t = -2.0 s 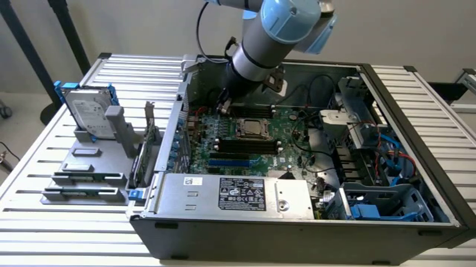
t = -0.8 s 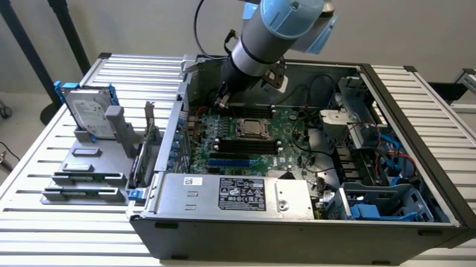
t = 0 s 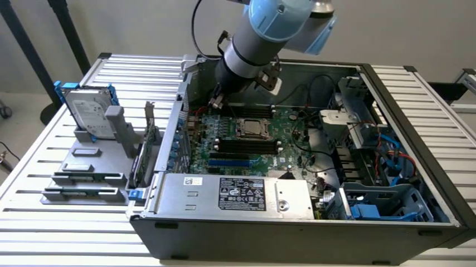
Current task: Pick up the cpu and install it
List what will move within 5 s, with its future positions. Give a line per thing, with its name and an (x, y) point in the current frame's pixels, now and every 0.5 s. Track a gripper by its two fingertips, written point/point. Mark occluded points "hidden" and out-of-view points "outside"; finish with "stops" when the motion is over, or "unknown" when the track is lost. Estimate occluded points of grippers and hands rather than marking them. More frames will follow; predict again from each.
gripper: (215, 106)/(215, 105) (217, 106)/(217, 106) (219, 105)/(220, 105) (222, 104)/(222, 104) (223, 103)/(223, 102) (224, 101)/(224, 101) (225, 101)/(225, 101) (227, 100)/(228, 100) (229, 98)/(229, 98) (231, 97)/(231, 97) (233, 97)/(233, 97)

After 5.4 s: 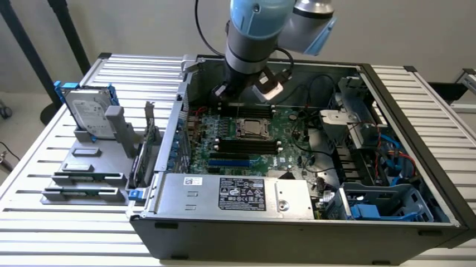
thin metal CPU socket lever: (239, 108) (241, 109) (243, 109) (245, 110) (246, 110) (247, 111) stops
gripper: (235, 98)/(235, 98) (239, 99)/(239, 99) (240, 100)/(241, 100) (241, 103)/(241, 103) (241, 105)/(241, 105) (240, 107)/(240, 107) (239, 110)/(239, 110) (239, 112)/(239, 112) stops

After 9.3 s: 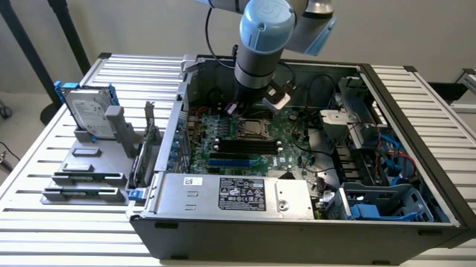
gripper: (242, 116)/(243, 116) (243, 117)/(244, 116) (244, 117)/(244, 117) (245, 117)/(245, 117) (246, 117)/(246, 117) (247, 117)/(247, 117) (249, 118)/(249, 117) (250, 118)/(250, 118) (251, 118)/(252, 118) (254, 118)/(254, 118) (256, 118)/(256, 118)

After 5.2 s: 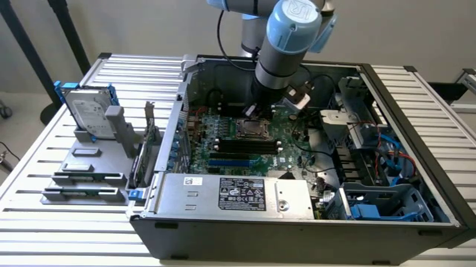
gripper: (257, 118)/(257, 118) (259, 118)/(259, 118) (259, 118)/(259, 118) (259, 117)/(259, 117) (258, 118)/(258, 118) (256, 119)/(256, 119) (254, 120)/(255, 120) (254, 121)/(254, 121) (253, 122)/(253, 122) (251, 123)/(251, 123) (249, 125)/(249, 124)

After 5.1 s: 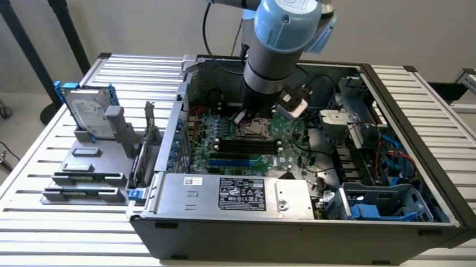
gripper: (248, 125)/(249, 125) (248, 125)/(248, 124) (246, 126)/(247, 126) (243, 128)/(243, 128) (240, 128)/(240, 128) (240, 128)/(240, 128) (238, 130)/(238, 129) (237, 132)/(237, 132) (235, 135)/(235, 135) stops

